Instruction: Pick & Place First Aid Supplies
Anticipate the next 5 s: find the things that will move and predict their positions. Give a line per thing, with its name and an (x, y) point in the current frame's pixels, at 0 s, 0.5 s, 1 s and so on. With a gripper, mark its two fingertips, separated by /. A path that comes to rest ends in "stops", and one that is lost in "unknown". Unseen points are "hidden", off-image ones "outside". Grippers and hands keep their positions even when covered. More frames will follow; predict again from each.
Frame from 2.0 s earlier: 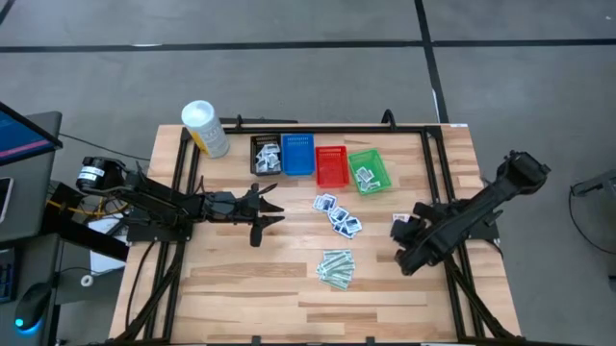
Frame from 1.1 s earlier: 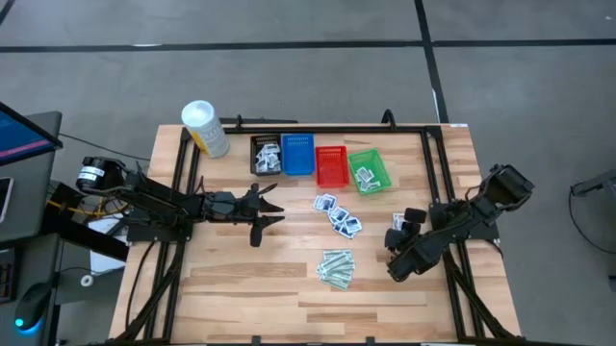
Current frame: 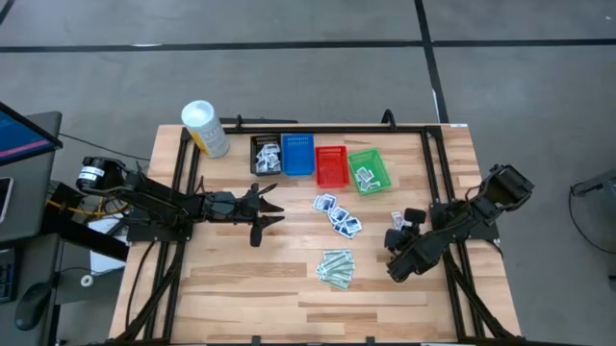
robot's right gripper: (402, 230)/(402, 230) (398, 229)/(398, 229) (395, 229)/(395, 229) (394, 239)/(396, 233) (395, 237)/(396, 231) (394, 236)/(395, 231) (393, 230)/(393, 230) (377, 223)/(377, 223) (381, 230)/(382, 228) (387, 234)/(388, 229) (386, 233)/(386, 228)

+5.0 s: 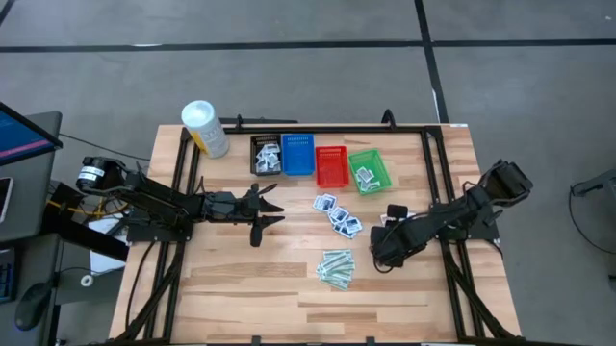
robot's right gripper: (386, 233)/(386, 228) (386, 232)/(386, 229) (385, 232)/(385, 231) (382, 227)/(382, 227) (385, 228)/(387, 220) (381, 230)/(382, 224) (382, 229)/(382, 228) (383, 227)/(383, 227) (382, 227)/(382, 227) (367, 197)/(367, 197) (364, 170)/(364, 170)

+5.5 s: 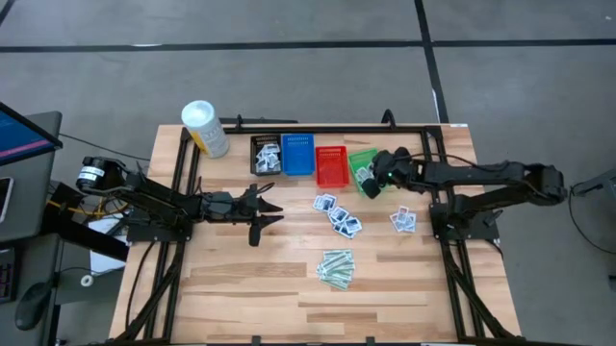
small white and red packet: (397, 218) (397, 218) (397, 218) hidden hidden hidden (396, 218) (396, 218) (395, 220) (392, 225) (384, 235)
small white and red packet: (399, 225) (399, 225) (399, 225) hidden hidden hidden hidden (399, 225) (399, 226) (395, 231) (388, 241)
robot's right gripper: (371, 168)/(371, 168) (371, 168)/(372, 167) (371, 178)/(375, 173) (390, 211)/(393, 206) (395, 225)/(398, 219) (396, 223)/(398, 217) (398, 235)/(399, 229) (400, 235)/(401, 228) (398, 236)/(400, 229) (392, 247)/(393, 241) (389, 250)/(389, 243)

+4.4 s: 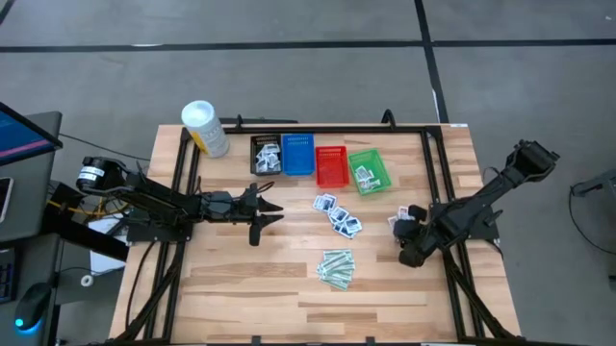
small white and red packet: (394, 222) (384, 235) (383, 235) (383, 235) (383, 235) (384, 235) (385, 240) stops
small white and red packet: (397, 229) (388, 241) (387, 241) (387, 239) (387, 239) (388, 239) (389, 247) (389, 247) (388, 246) stops
robot's right gripper: (395, 241)/(397, 235) (390, 251)/(390, 244) (385, 246)/(386, 239) (384, 241)/(385, 234) (385, 240)/(386, 234) (387, 238)/(387, 236) (389, 243)/(389, 243) (386, 243)/(386, 240) (381, 243)/(383, 234) (381, 241)/(383, 231) (381, 238)/(382, 235)

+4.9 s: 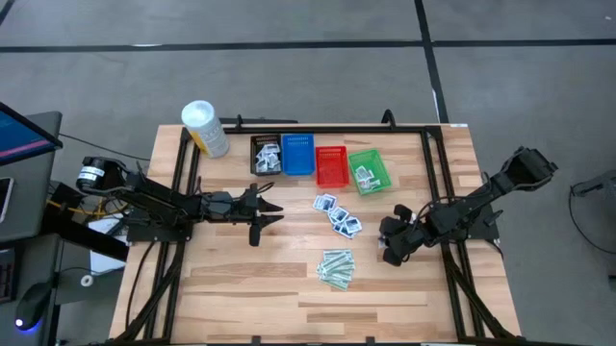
small white and red packet: (384, 243) (381, 239) (377, 221) (375, 186) (374, 174) (368, 175) stops
small white and red packet: (386, 244) (383, 239) (378, 222) (376, 187) (375, 176) (369, 177) stops
robot's right gripper: (381, 239)/(382, 234) (380, 237)/(381, 235) (374, 216)/(375, 215) (381, 174)/(383, 173) (376, 165)/(376, 165) (373, 167)/(374, 166) (368, 170)/(372, 165) (375, 186)/(379, 180) (392, 211)/(395, 206) (398, 217)/(403, 212) (399, 214)/(403, 209)

